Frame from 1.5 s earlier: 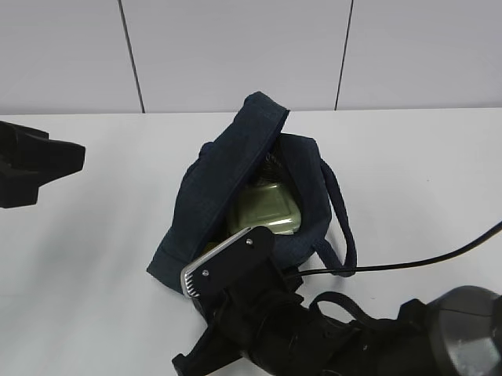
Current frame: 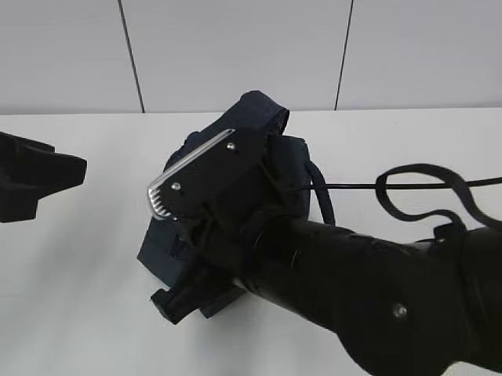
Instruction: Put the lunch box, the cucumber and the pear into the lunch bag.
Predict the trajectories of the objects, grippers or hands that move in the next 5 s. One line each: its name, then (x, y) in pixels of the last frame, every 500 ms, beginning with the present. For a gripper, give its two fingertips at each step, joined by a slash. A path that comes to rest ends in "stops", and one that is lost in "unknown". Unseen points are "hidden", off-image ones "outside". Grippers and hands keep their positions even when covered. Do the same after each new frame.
robot's left gripper: (60, 162)/(82, 170) (79, 189)/(99, 198) (150, 203)/(163, 219) (182, 194)/(190, 205) (184, 198)/(193, 208) (146, 182)/(154, 192) (157, 212)/(164, 226) (170, 221)/(179, 235) (182, 232)/(182, 232) (183, 238)/(183, 239) (168, 252)/(168, 252)
robot's right gripper: (184, 230)/(184, 230) (201, 194)/(201, 194) (201, 197)/(201, 197) (198, 197)/(198, 197) (198, 199)/(198, 199) (199, 199)/(199, 199) (200, 199)/(200, 199) (199, 201)/(199, 201) (207, 197)/(207, 197) (218, 180)/(218, 180) (229, 160)/(229, 160)

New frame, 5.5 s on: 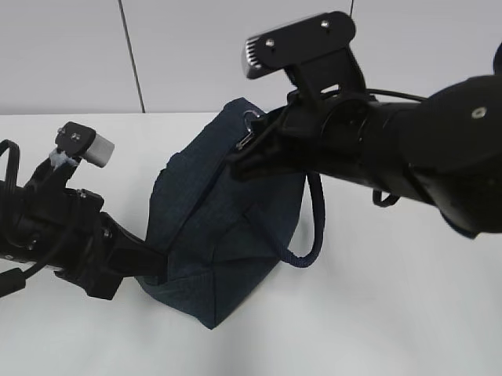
robot's left gripper: (163, 268)/(163, 268) (163, 271)/(163, 271) (162, 269)/(162, 270) (160, 268)/(160, 268) (147, 266)/(163, 278) (34, 241)/(59, 250) outside outside stops
robot's right gripper: (264, 128)/(264, 128) (292, 103)/(292, 103) (306, 106)/(306, 106) (302, 133)/(302, 133) (293, 83)/(317, 93) (324, 128)/(352, 127) (406, 235)/(443, 224) outside outside stops

